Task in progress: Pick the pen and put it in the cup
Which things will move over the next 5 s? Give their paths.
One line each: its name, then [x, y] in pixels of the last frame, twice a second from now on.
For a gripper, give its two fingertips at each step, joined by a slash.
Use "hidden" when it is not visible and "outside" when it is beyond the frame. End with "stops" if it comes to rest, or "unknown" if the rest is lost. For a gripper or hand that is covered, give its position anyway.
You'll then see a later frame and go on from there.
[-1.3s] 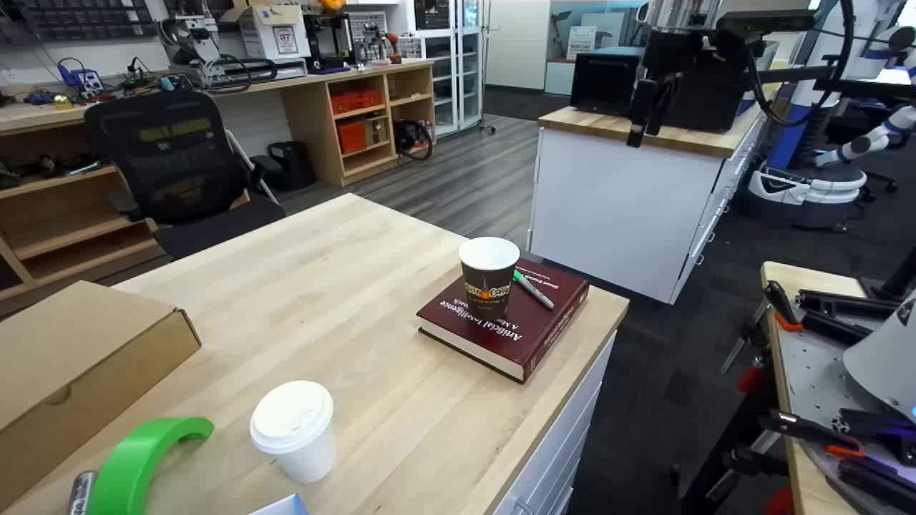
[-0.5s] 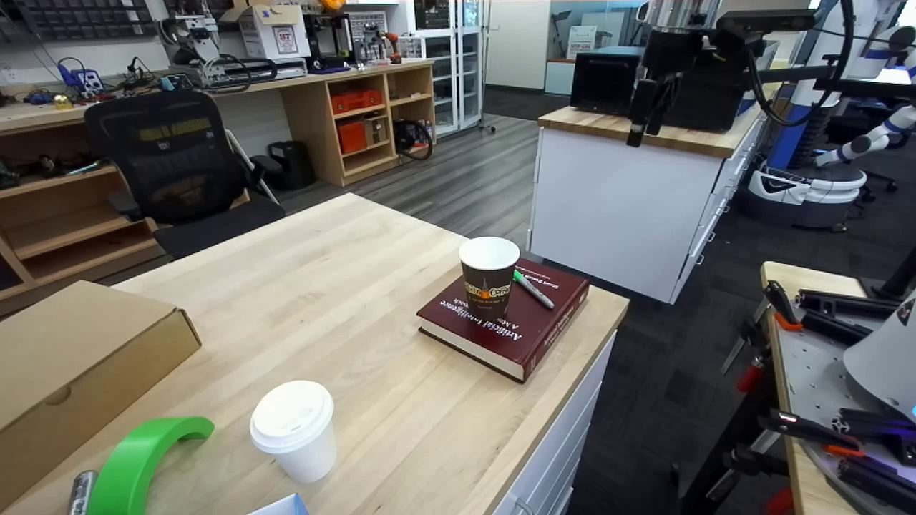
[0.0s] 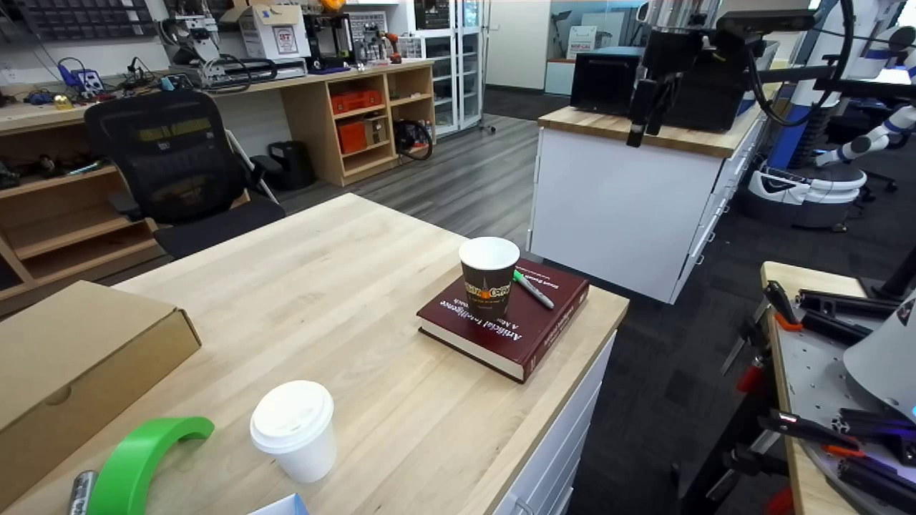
gripper: [650, 134]/[633, 145] [650, 134]/[633, 145] [646, 137]/[625, 146] [624, 158]/[597, 168] [594, 177]/[560, 185] [578, 187]/[544, 197] [578, 189]/[543, 199] [578, 214]/[538, 225] [573, 230]/[532, 242] [556, 233]/[515, 246] [549, 246]/[509, 262]

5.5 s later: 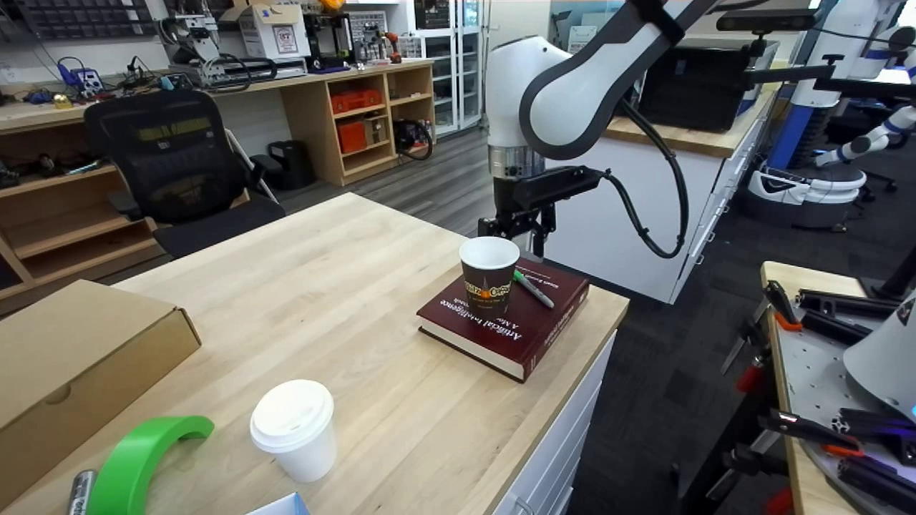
gripper: [537, 255]/[500, 271] [530, 259]/[495, 274] [531, 268]/[501, 280] [520, 268]/[507, 273] [522, 270]/[513, 274] [535, 258]/[510, 269] [538, 255]/[512, 275] [543, 261]/[519, 282] [548, 264]/[518, 283] [552, 258]/[520, 277] [544, 258]/[511, 276]

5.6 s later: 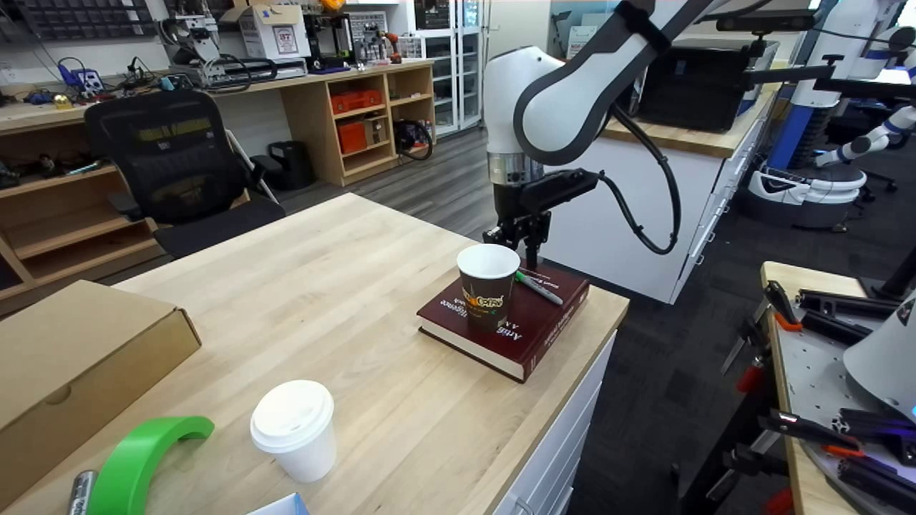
gray pen with green cap: [537, 286] [537, 283] [538, 279] [531, 225] [519, 186] [504, 178] [492, 182] [482, 187] [478, 209] [477, 249] [481, 266]
gripper: [530, 266]/[510, 277] [520, 272]/[515, 274] [519, 265]/[514, 267] [515, 208]/[509, 211] [502, 160]/[496, 162] [487, 155]/[481, 157] [474, 151]/[467, 153] [465, 155]/[458, 158] [461, 175]/[453, 178] [461, 219]/[451, 223] [473, 214]/[437, 233]

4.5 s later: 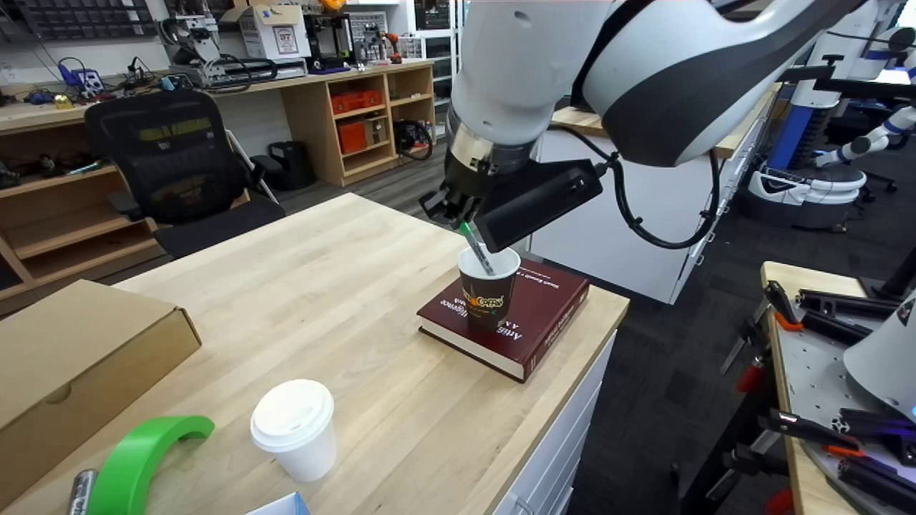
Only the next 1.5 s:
gray pen with green cap: [477, 248] [481, 265] stops
gripper: [461, 217]/[452, 222] [471, 215]/[438, 233] [488, 209]/[436, 232] [499, 209]/[451, 230]

